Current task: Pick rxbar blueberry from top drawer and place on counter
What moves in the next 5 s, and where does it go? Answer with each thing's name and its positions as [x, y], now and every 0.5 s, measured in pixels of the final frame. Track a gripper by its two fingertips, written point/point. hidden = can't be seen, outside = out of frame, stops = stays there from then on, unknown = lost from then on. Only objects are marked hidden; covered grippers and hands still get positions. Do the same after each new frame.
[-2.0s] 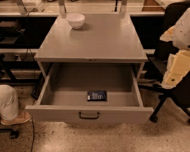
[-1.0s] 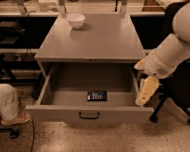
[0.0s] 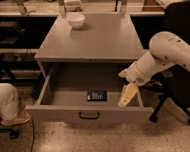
robot gripper with yellow fingers: [121, 106]/[119, 75] [117, 102]/[118, 73] [113, 98]/[116, 72] [109, 97]/[114, 72] [104, 100]/[108, 74] [98, 102]/[100, 76] [94, 103]/[95, 77] [92, 104]/[94, 80] [93, 104]/[95, 82] [93, 102]/[95, 84] [93, 96]/[94, 88]

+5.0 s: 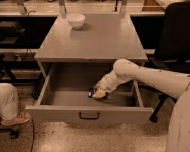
dark blue rxbar blueberry: [98, 94] [103, 93] [113, 92] [120, 90] [121, 88] [134, 75] [146, 62] [143, 60] [134, 56] [129, 46] [123, 39]
robot gripper with yellow fingers: [93, 96]/[94, 88] [98, 96]/[99, 87] [107, 95]/[110, 84] [113, 93]/[117, 82] [115, 91]/[118, 80] [126, 79]/[129, 67] [138, 67]/[141, 54] [135, 65]/[138, 52] [128, 58]/[130, 48] [122, 47]/[126, 38] [117, 40]/[121, 31]

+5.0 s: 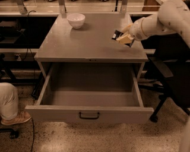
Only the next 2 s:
dark blue rxbar blueberry: [123, 39] [118, 38] [112, 44] stops
robot gripper with yellow fingers: [117, 40]/[121, 31] [113, 39]/[117, 29] [108, 42]/[114, 28] [117, 45]/[129, 27] [126, 49]/[143, 26]

